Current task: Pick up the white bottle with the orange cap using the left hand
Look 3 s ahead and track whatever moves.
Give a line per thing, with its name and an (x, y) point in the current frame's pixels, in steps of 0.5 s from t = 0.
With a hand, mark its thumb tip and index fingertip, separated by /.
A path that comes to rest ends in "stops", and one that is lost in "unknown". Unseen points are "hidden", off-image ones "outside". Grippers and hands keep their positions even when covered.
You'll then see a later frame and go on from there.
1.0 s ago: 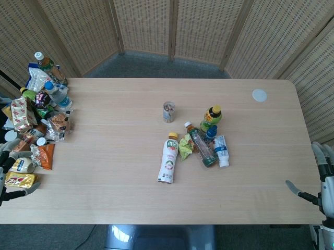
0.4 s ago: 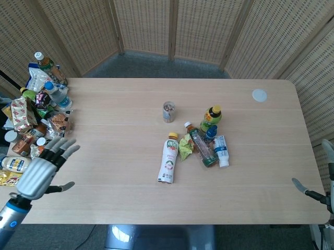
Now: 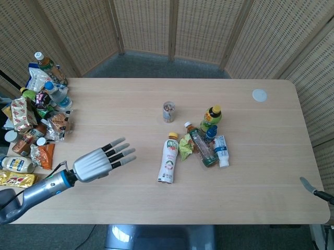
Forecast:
white bottle with orange cap: (169, 159) (169, 159) (169, 159) (169, 159) (169, 158) (167, 152) (158, 132)
left robot hand: (114, 168)/(136, 157) (143, 169)/(165, 169) (157, 170)/(178, 170) (165, 172)/(187, 175) (163, 171)/(180, 176) (157, 157)/(176, 166) (147, 124)/(167, 147)
right robot hand: (301, 178)/(333, 142) (307, 178)/(333, 143) (313, 177)/(333, 145) (315, 177)/(333, 145) (314, 178)/(333, 146) (309, 180)/(333, 146) (305, 181)/(333, 146)

